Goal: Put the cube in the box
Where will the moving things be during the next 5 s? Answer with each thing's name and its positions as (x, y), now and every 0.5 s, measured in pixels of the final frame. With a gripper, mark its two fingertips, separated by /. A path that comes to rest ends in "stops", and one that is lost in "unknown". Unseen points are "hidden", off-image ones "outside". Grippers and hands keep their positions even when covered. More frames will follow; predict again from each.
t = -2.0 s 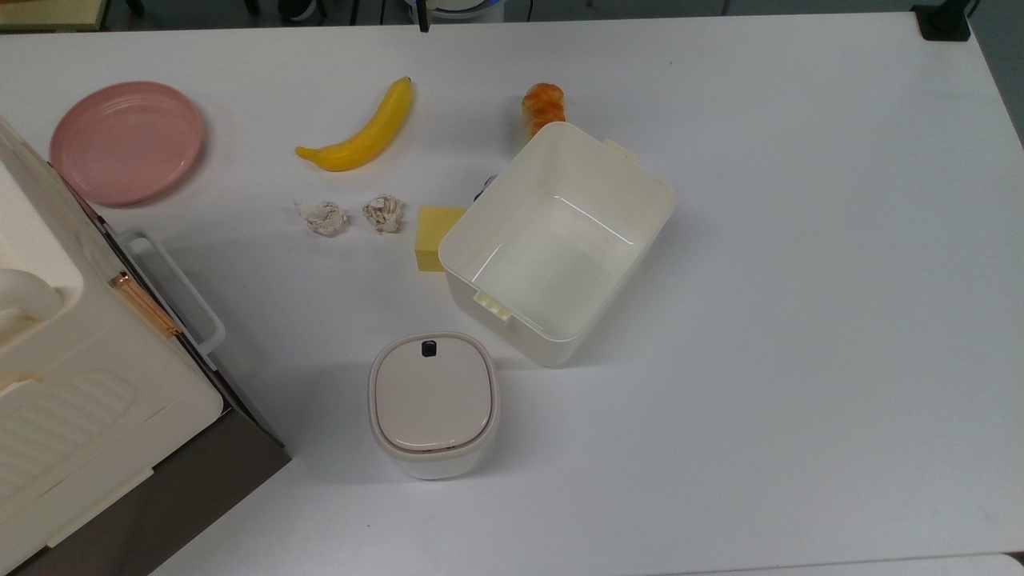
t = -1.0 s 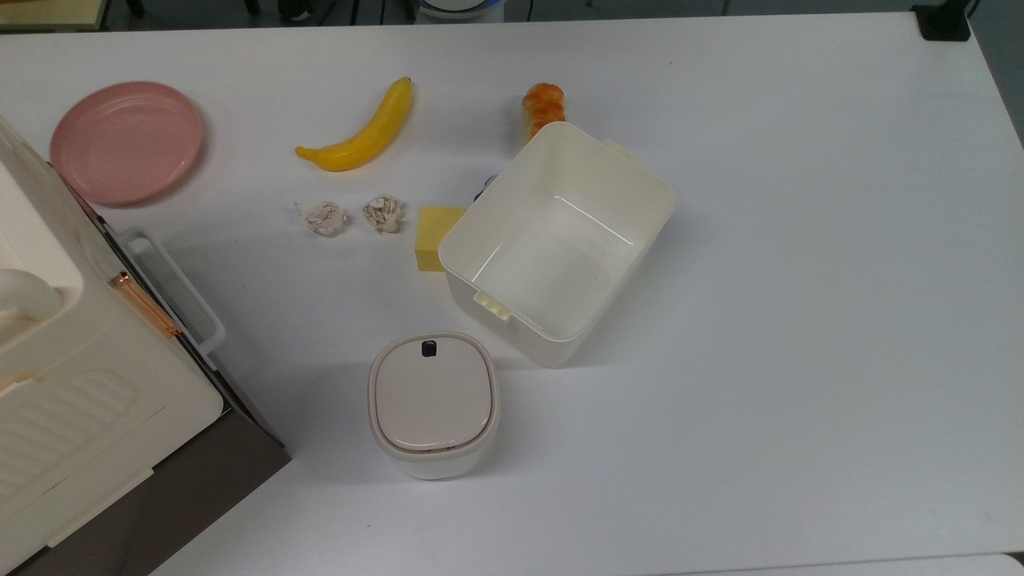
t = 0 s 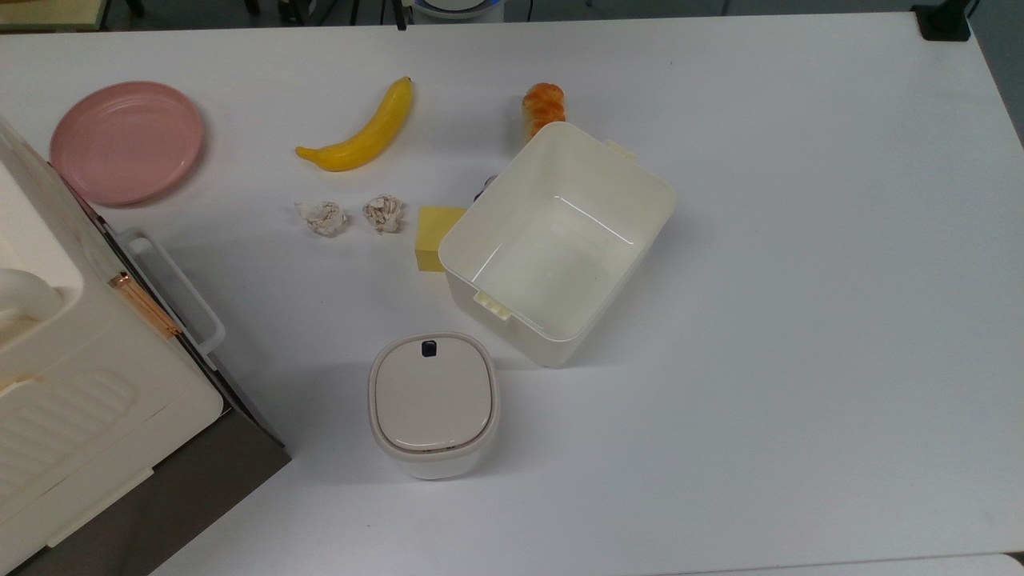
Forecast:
gripper: (309, 21)/(399, 25) (322, 36)/(411, 31) (342, 70)/(428, 58) (337, 101)/(396, 54) (348, 164)/(370, 105) (419, 208)/(427, 149) (425, 241)/(440, 183) (424, 239)/(446, 184) (430, 248)/(455, 194) (435, 254)/(456, 199) (435, 265)/(456, 211)

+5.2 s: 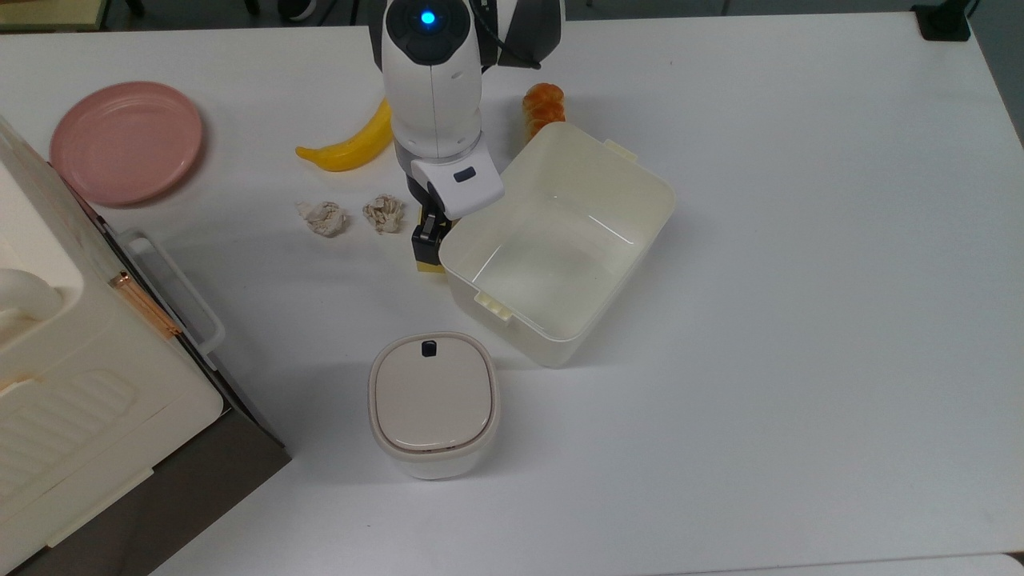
yellow cube: (442, 238) (440, 242) (413, 236) (420, 212) (497, 225) (570, 273) (539, 266) stops
gripper: (436, 264)/(454, 217) (439, 260)/(451, 227) (410, 257)/(426, 225) (387, 205)/(409, 177) (532, 195)/(540, 166) (570, 215)/(577, 164) (561, 213)/(573, 163) (500, 157)/(544, 108) (392, 41)/(477, 21) outside/(422, 10) outside/(424, 4)

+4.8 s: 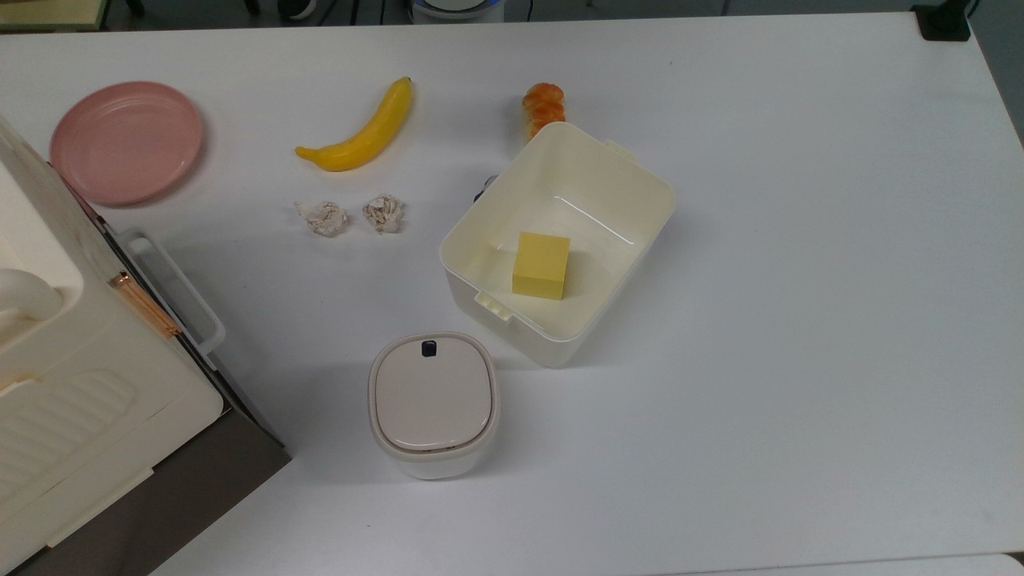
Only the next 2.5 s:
gripper: outside/(406, 3) (351, 2)/(439, 8) (357, 5)/(445, 10) (357, 4)/(446, 10) (355, 2)/(443, 8) outside/(434, 10)

